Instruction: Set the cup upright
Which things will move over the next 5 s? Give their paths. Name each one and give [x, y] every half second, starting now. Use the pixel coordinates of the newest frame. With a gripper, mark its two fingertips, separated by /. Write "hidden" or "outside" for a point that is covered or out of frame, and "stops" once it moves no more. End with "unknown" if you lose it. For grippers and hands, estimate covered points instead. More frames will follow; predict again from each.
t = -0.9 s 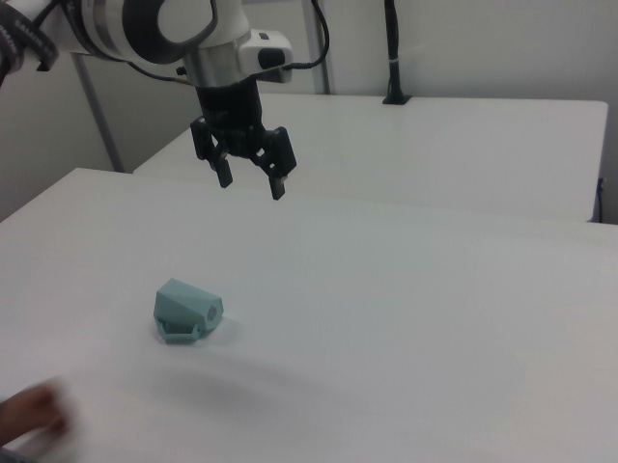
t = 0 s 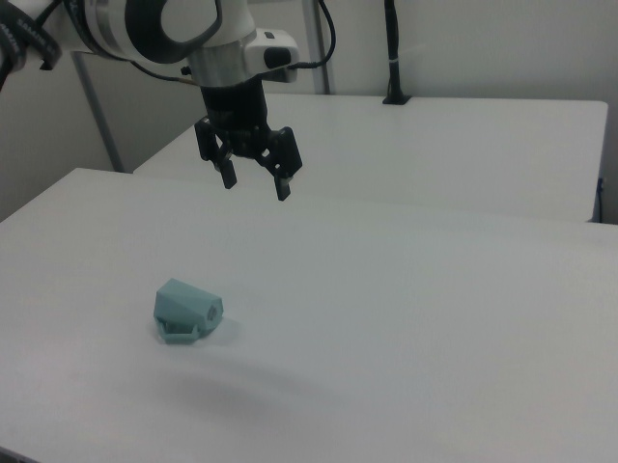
teal hexagonal cup: [187, 310] [187, 310] [187, 310] [187, 310] [187, 310] [187, 310] [187, 310] [188, 310] [188, 310] [187, 289] [185, 251]
gripper: [283, 194]/[234, 183] [268, 189]/[219, 181] [196, 178]/[154, 183] [170, 194]/[141, 210] [144, 228]/[122, 250] [145, 264]/[132, 288] [162, 277]/[151, 301] [175, 279]/[166, 302] [180, 287]/[177, 294] [182, 281]/[180, 286] [183, 231]/[182, 232]

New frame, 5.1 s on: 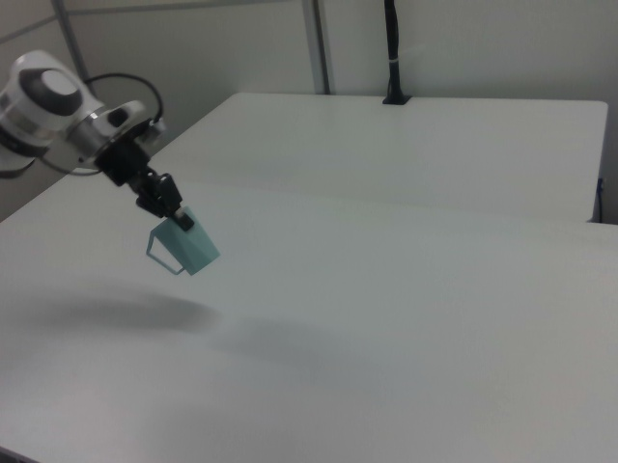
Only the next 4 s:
teal hexagonal cup: [184, 242] [207, 254] [223, 265] [237, 277] [245, 287] stops
gripper: [191, 225]/[190, 226] [225, 248]/[224, 247] [248, 253]/[246, 252] [255, 276]/[254, 275] [263, 289]/[262, 288] [270, 295]/[257, 283] [265, 263]/[237, 239] [275, 194]/[229, 179] [282, 184]/[229, 172]

